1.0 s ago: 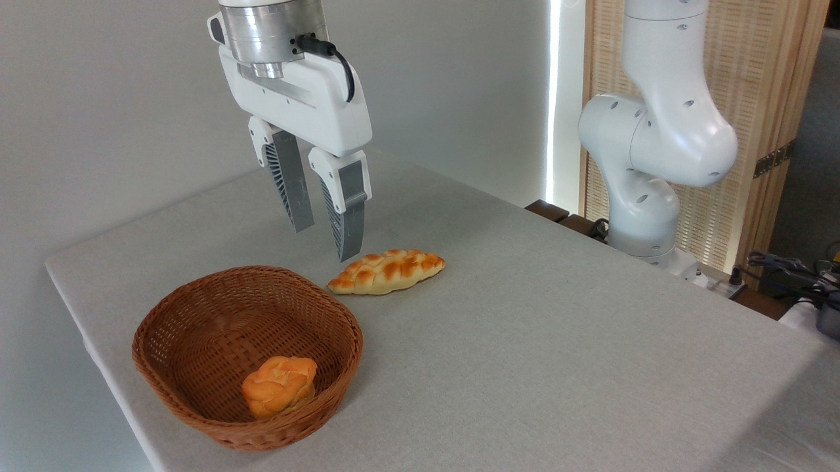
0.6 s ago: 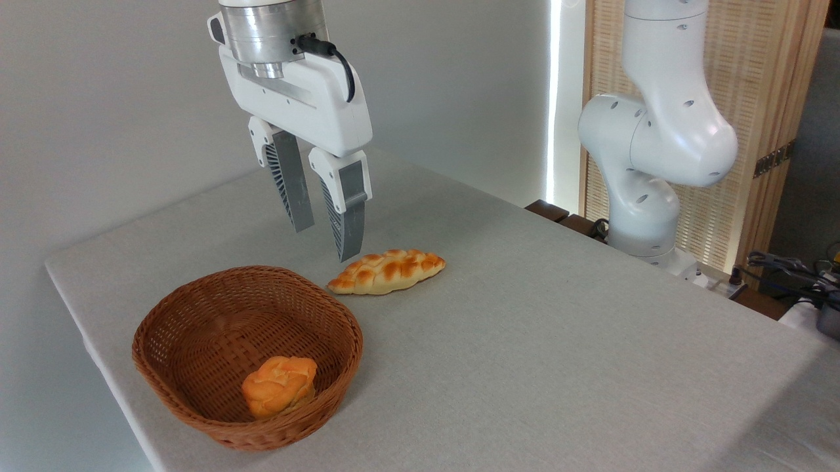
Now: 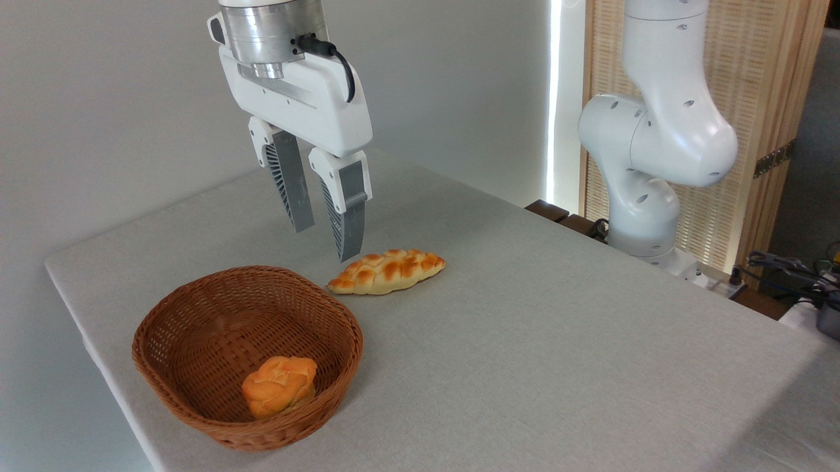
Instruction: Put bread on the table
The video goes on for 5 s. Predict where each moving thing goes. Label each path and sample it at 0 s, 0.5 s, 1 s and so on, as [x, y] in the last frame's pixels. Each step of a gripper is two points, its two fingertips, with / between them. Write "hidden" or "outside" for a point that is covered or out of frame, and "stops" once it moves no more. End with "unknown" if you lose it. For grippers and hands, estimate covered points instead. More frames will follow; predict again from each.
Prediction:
round orange bread roll: [280, 387] [280, 387] [280, 387] [280, 387] [280, 387] [278, 390] [278, 390] [278, 389] [275, 383] [292, 359] [349, 321]
robot gripper: [304, 228]/[350, 258] [304, 228]/[350, 258] [304, 228]/[350, 258] [262, 298]/[301, 336] [261, 339]/[288, 378] [267, 366]/[286, 403] [269, 373]/[284, 404] [270, 376]/[282, 398] [266, 372]/[277, 386] [282, 346]/[296, 359] [341, 307]/[352, 319]

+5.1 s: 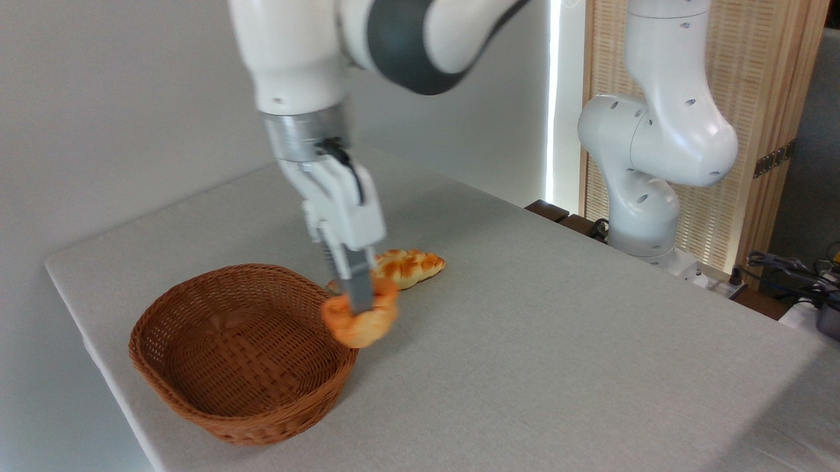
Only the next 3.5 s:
round orange bread roll: [361, 313] [429, 314] [445, 316] stops
robot gripper: [353, 299]/[364, 311] [416, 303]/[427, 317] [416, 298]/[433, 326] [324, 237]/[358, 271] [294, 217]/[339, 251] [293, 220]/[340, 253] [298, 224]/[347, 256] [307, 225]/[355, 256]

